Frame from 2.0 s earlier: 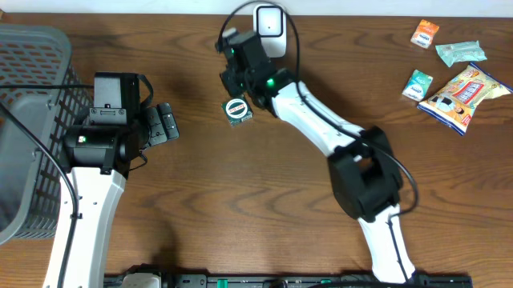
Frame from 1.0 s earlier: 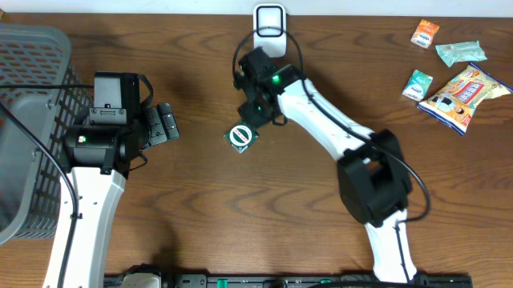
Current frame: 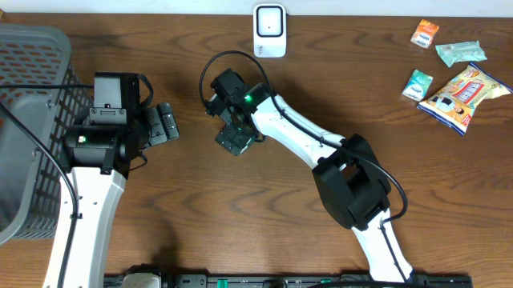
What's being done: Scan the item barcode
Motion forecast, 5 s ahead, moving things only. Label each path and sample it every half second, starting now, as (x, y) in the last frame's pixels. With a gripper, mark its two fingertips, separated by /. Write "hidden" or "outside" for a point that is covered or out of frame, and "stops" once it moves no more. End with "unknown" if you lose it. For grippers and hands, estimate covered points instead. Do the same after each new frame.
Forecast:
small dark green box with round white label: (241, 137) (242, 136) (245, 136) (258, 117) (279, 70) (288, 46) (288, 46) (280, 42) (289, 90) hidden hidden
right gripper: (233, 146)/(258, 125) (234, 145)/(255, 127) (238, 142)/(256, 128) (250, 117)/(265, 108) (271, 59)/(278, 59) (280, 27)/(283, 34) (279, 27)/(283, 34) (273, 26)/(276, 32) (278, 88)/(298, 85) (264, 54)/(278, 51) (267, 16)/(285, 13)

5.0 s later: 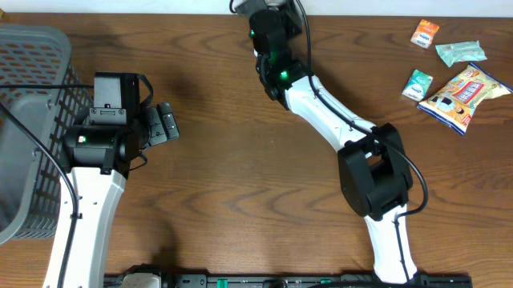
small dark green box with round white label: hidden (286, 14) hidden hidden hidden hidden hidden (441, 80) stops
right gripper: (267, 16)/(285, 13) (274, 6)/(286, 15) (295, 4)/(307, 13) (327, 6)/(343, 8) (421, 40)/(439, 42) (431, 72)/(451, 75) (421, 123)/(457, 130) (410, 174)/(463, 185) (403, 196)/(462, 206) (384, 166)/(438, 166) (377, 157)/(429, 153)

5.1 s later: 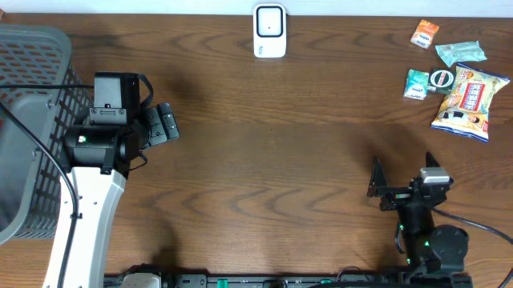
left gripper: (168, 126)/(106, 142) (168, 126)/(106, 142) (168, 126)/(106, 142) (168, 126)/(106, 142) (168, 126)/(106, 142) (170, 130)/(108, 145) (173, 137)/(111, 149) (177, 152)/(120, 157) (181, 169)/(131, 166) (180, 164)/(132, 164) (178, 160)/(133, 161)
right gripper: (376, 157)/(428, 152) (379, 155)/(430, 155) (368, 164)/(418, 158) (373, 163)/(421, 161) stops

